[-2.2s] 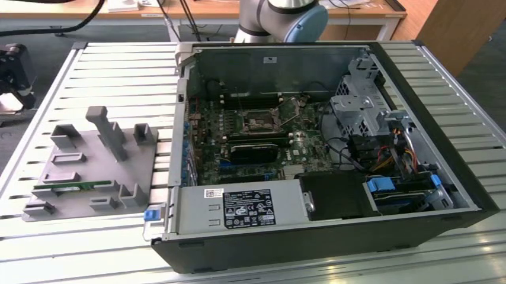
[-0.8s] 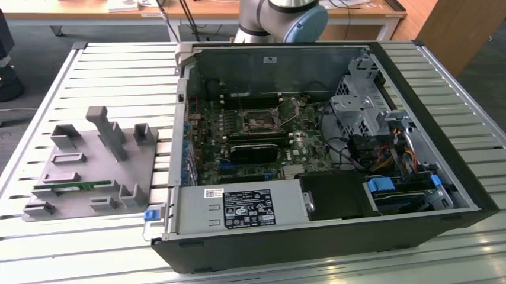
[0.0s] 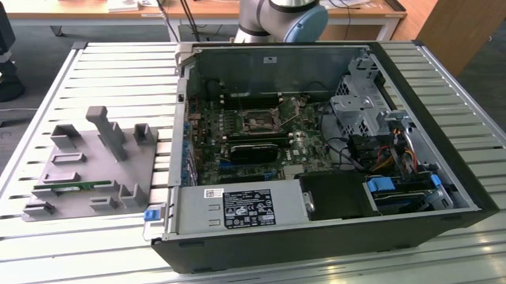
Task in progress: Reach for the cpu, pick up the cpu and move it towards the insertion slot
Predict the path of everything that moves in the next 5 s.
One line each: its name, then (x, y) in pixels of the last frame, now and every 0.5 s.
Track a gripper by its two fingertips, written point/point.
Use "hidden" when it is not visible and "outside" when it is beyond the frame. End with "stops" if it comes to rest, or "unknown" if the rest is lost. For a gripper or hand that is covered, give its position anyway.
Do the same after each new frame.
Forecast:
square silver CPU: hidden hidden (2, 73) (6, 73) (14, 73) (21, 73) (29, 72) (39, 72) (49, 71) (61, 71) (72, 71)
gripper: (13, 71)/outside (19, 71)/outside (26, 71)/outside (33, 71)/outside (41, 70)/(6, 71) (47, 70)/(13, 71) (55, 70)/(21, 71) (65, 70)/(31, 71) (76, 69)/(43, 70) (86, 69)/(53, 70) (99, 69)/(66, 70)

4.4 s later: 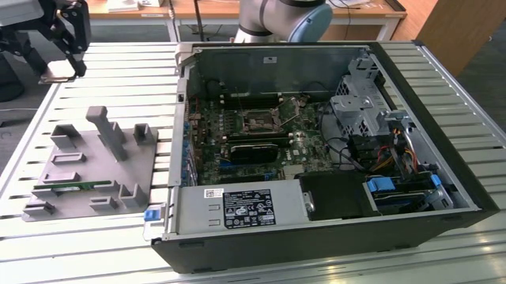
square silver CPU: (58, 71) (70, 71) (82, 70) (94, 70) (107, 70) (120, 69) (132, 69) (142, 69) (152, 69) (160, 68) (175, 67)
gripper: (84, 69)/(51, 70) (96, 69)/(63, 70) (108, 69)/(75, 70) (118, 68)/(86, 69) (129, 68)/(97, 69) (141, 68)/(110, 68) (154, 67)/(123, 68) (165, 67)/(134, 68) (173, 67)/(143, 68) (182, 67)/(152, 67) (194, 66)/(165, 67)

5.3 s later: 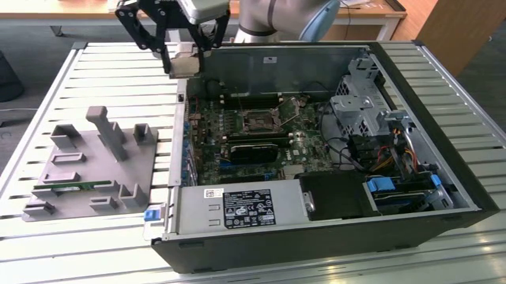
square silver CPU: (184, 67) (197, 66) (210, 63) (217, 61) (225, 58) (232, 56) (237, 53) (243, 50) (250, 50) (255, 50) (259, 49)
gripper: (202, 66)/(173, 67) (216, 65)/(187, 65) (226, 62)/(198, 63) (234, 60)/(206, 61) (241, 57)/(214, 58) (247, 55)/(220, 56) (251, 52)/(225, 53) (257, 50)/(232, 50) (264, 49)/(239, 50) (274, 49)/(249, 49) (279, 48)/(254, 49)

